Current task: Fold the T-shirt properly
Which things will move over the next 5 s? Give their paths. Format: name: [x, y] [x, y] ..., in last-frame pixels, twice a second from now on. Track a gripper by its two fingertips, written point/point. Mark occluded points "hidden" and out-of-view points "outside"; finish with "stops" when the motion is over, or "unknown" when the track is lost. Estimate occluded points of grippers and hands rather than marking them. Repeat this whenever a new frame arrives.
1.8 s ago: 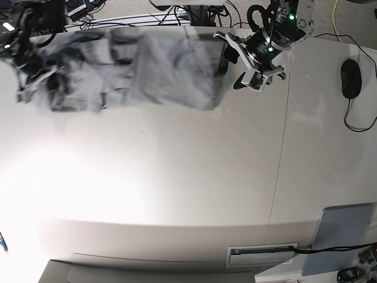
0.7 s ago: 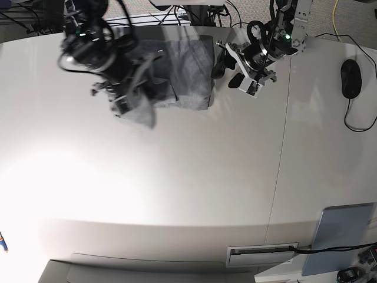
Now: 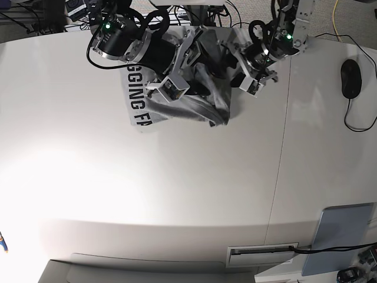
grey printed T-shirt: [177, 81] [177, 81] [177, 81] [177, 81] [177, 81] [177, 81] [177, 81] [177, 81] [185, 78] [197, 79] [206, 96]
robot's left gripper: [233, 86]/[217, 78] [260, 103]/[244, 94] [190, 105]/[174, 90] [158, 89]/[142, 75] [179, 81]/[173, 76] [183, 85]/[169, 71] [169, 91]/[155, 78] [165, 78]/[164, 77] [216, 69]/[215, 68] [243, 76]/[243, 75] [248, 134]/[247, 133]
robot's right gripper: [224, 70]/[212, 84] [165, 101]/[149, 110] [69, 99]/[52, 101] [69, 94]/[52, 97] [68, 94]/[52, 96] [72, 95]/[56, 98] [69, 89]/[53, 92] stops

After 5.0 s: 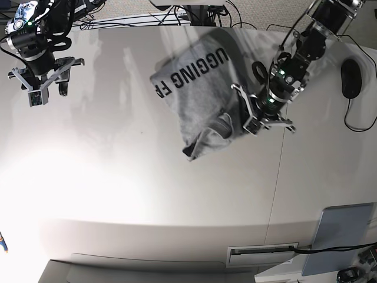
grey printed T-shirt: [206, 96] [214, 100] [218, 102] [219, 102] [218, 104] [214, 106] [211, 109] stops
robot's left gripper: [248, 134]/[247, 133] [274, 137]/[271, 136] [299, 150]/[284, 147] [271, 144]/[258, 139] [280, 144]/[268, 141] [286, 119]/[279, 117] [263, 127]/[260, 126] [257, 147]/[254, 146] [282, 105]/[280, 104] [295, 25]/[293, 25] outside
robot's right gripper: [69, 88]/[53, 91] [72, 87]/[56, 89] [72, 87]/[56, 89] [72, 86]/[56, 88] [73, 86]/[57, 88] [73, 86]/[57, 89] [75, 85]/[59, 87] [75, 84]/[59, 87] [70, 57]/[70, 57] [74, 4]/[74, 5] outside

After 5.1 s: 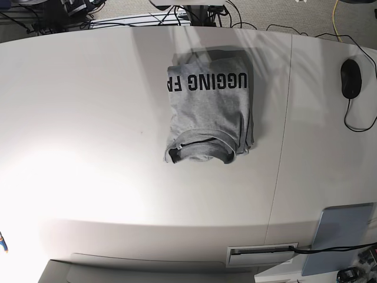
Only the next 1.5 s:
robot's left gripper: outside outside/[263, 0] [261, 21]/[259, 21] [256, 15]/[254, 15]
robot's right gripper: outside outside [113, 1]/[113, 1] [113, 4]/[112, 4]

